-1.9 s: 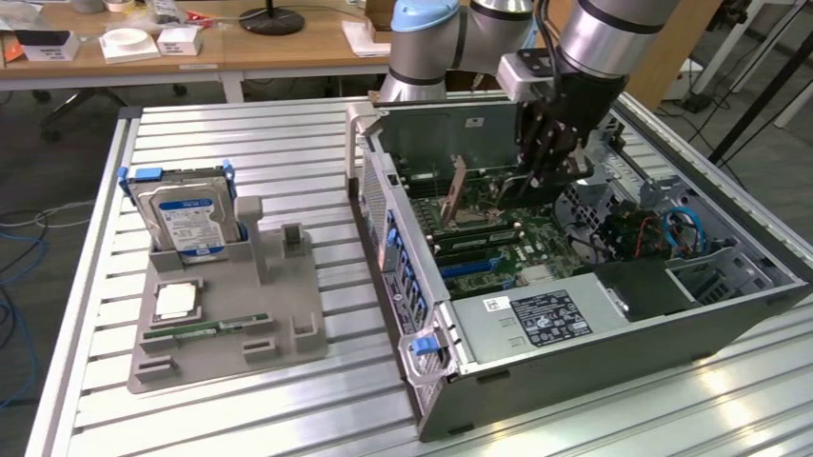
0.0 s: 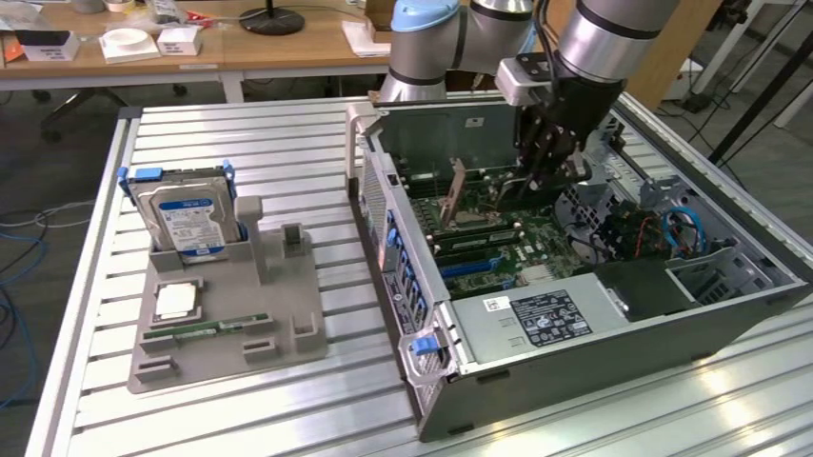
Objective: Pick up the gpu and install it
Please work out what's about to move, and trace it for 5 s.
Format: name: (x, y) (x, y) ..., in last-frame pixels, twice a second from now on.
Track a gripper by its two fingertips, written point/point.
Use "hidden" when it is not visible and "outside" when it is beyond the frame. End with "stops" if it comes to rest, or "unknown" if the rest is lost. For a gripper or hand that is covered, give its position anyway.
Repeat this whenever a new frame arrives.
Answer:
graphics card with metal bracket: (502, 193) (502, 194) (501, 195) (500, 196) (500, 196) (500, 196) (498, 198) (496, 200) (493, 203) (488, 209) (486, 215)
gripper: (519, 187)/(524, 197) (519, 188)/(524, 198) (519, 189)/(524, 198) (518, 189)/(524, 199) (518, 190)/(523, 199) (518, 190)/(523, 199) (518, 190)/(523, 199) (516, 192)/(521, 202) (507, 199)/(512, 209) (506, 206)/(511, 216) (504, 212)/(509, 222)

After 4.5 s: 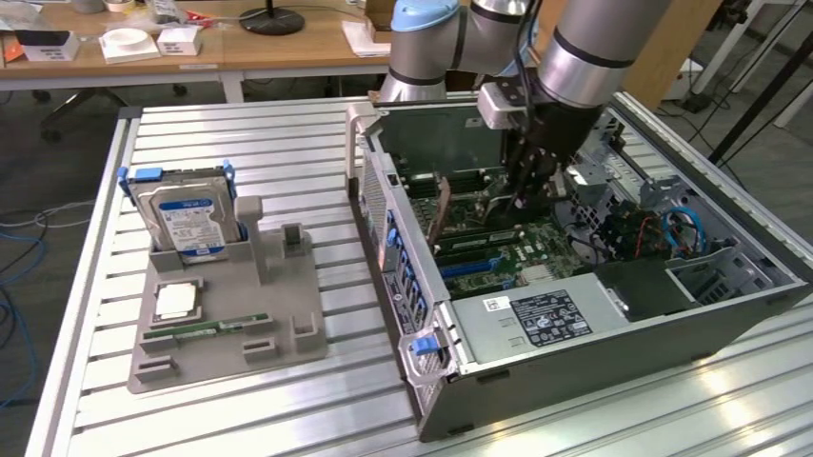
graphics card with metal bracket: (488, 209) (486, 215) (483, 220) (480, 224) (476, 228) (471, 232) (467, 235) (463, 239) stops
gripper: (506, 206)/(511, 216) (504, 212)/(509, 222) (502, 217)/(507, 227) (497, 220)/(502, 230) (493, 224)/(498, 234) (488, 229)/(492, 239) (487, 233)/(491, 243) (482, 235)/(487, 245) stops

